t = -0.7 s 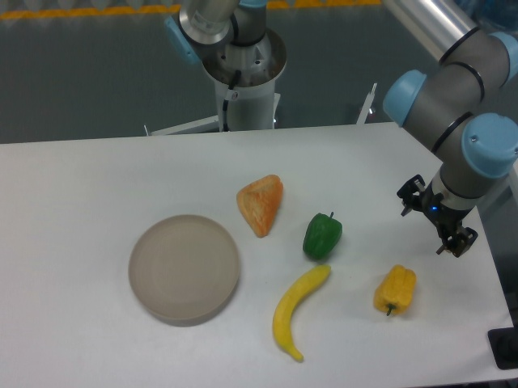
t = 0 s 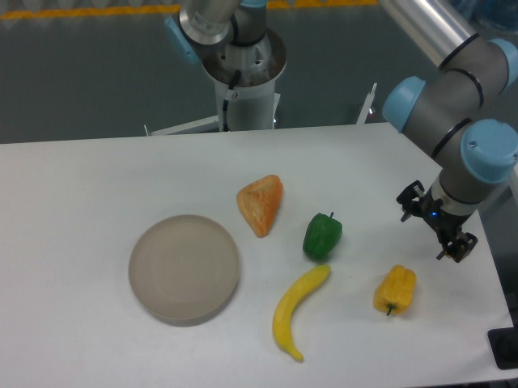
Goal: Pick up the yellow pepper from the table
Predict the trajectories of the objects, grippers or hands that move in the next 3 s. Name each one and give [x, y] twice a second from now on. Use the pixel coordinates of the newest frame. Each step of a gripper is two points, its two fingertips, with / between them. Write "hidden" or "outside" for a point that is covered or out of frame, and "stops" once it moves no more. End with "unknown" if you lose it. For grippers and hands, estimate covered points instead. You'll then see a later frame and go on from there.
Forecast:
yellow pepper: [395, 290] [395, 290] [395, 290] [394, 290] [389, 291] [401, 277] [414, 264]
gripper: [440, 253]/[407, 219] [441, 272]/[398, 244] [435, 299]/[391, 276] [410, 295]/[369, 273] [393, 289]/[382, 284] [404, 281]/[402, 280] [428, 254]/[426, 252]

